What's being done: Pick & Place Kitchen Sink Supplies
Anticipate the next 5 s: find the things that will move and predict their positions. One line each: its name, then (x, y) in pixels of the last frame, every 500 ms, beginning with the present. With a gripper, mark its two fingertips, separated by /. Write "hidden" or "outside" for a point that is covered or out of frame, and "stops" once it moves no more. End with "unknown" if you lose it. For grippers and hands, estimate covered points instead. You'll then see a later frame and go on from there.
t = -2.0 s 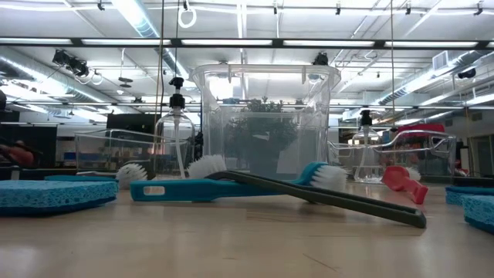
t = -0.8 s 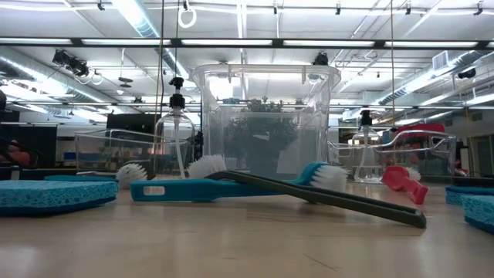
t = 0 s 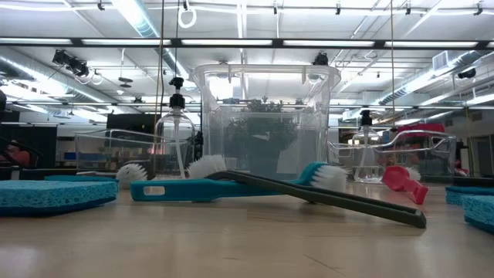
clear pump bottle: hidden hidden (476, 48) (425, 51) (390, 69) (369, 73) (352, 84) (346, 101) (345, 110) (345, 114) (345, 115)
robot's right gripper: outside outside outside (428, 2)/(422, 14) (390, 36)/(392, 42) (364, 38)/(369, 43) (352, 61)/(358, 64) (343, 78)/(349, 80) (342, 87)/(348, 88) stops

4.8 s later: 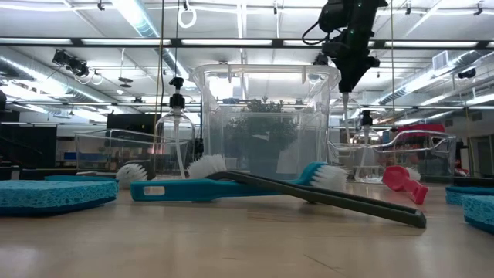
clear pump bottle: (345, 114) (346, 115) (351, 131) (355, 143) stops
robot's right gripper: (342, 90)/(347, 91) (342, 90)/(348, 92) (340, 89)/(348, 92) (339, 90)/(347, 92) (339, 76)/(344, 79) (343, 28)/(344, 38) outside/(367, 6) outside outside/(415, 10) (443, 68)/(416, 78) (432, 123)/(397, 125)

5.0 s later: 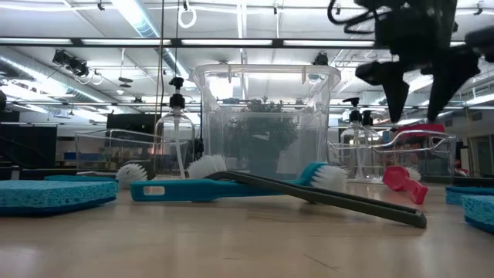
red dish brush: (405, 183) (405, 183) (405, 183) (405, 183) (397, 181) (382, 173) (392, 146) (401, 92) (383, 22) (325, 15) (288, 47)
robot's right gripper: (432, 123)/(397, 125) (427, 166)/(390, 159) (426, 187)/(389, 175) (414, 191)/(388, 181) (409, 190)/(399, 187) (390, 174)/(387, 173) (395, 149)/(392, 148) (425, 103)/(421, 103) (388, 33)/(386, 33) (337, 30)/(335, 29) (298, 50)/(297, 49)

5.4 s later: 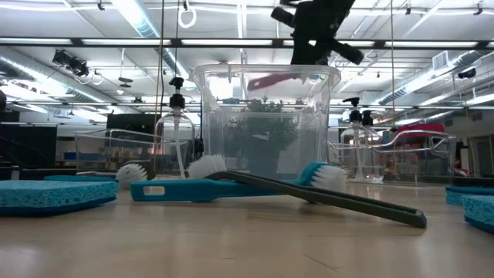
red dish brush: (279, 79) (280, 84) (272, 80) (273, 82) (283, 125) (267, 153) (255, 176) stops
robot's right gripper: (294, 78)/(292, 78) (294, 83)/(293, 82) (289, 80)/(288, 79) (290, 81)/(287, 78) (298, 87)/(291, 82) (301, 86)/(291, 79) (306, 48)/(300, 44) outside/(316, 4) outside outside outside

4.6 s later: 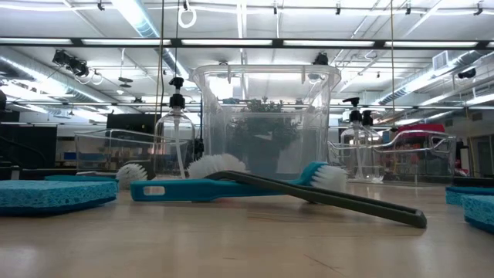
blue sponge: (472, 196) (472, 196) (472, 196) (472, 196) (472, 196) (472, 196) (472, 196) (475, 198) (473, 169) (460, 84) (451, 16)
robot's right gripper: outside outside outside/(449, 24) outside/(479, 96) outside/(476, 160) outside/(456, 187) outside/(470, 197) (487, 198)/(486, 198) (478, 167)/(478, 167) (460, 76)/(460, 76) outside

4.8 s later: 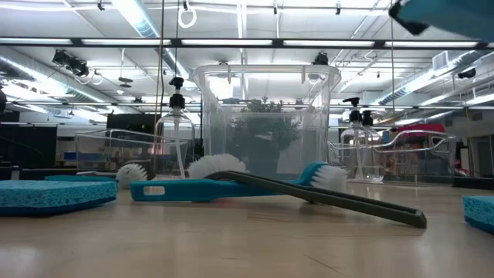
blue sponge: (451, 16) hidden hidden hidden hidden hidden hidden hidden hidden (279, 2) (279, 2)
robot's right gripper: (429, 9)/(429, 9) outside outside outside outside outside outside outside outside outside outside

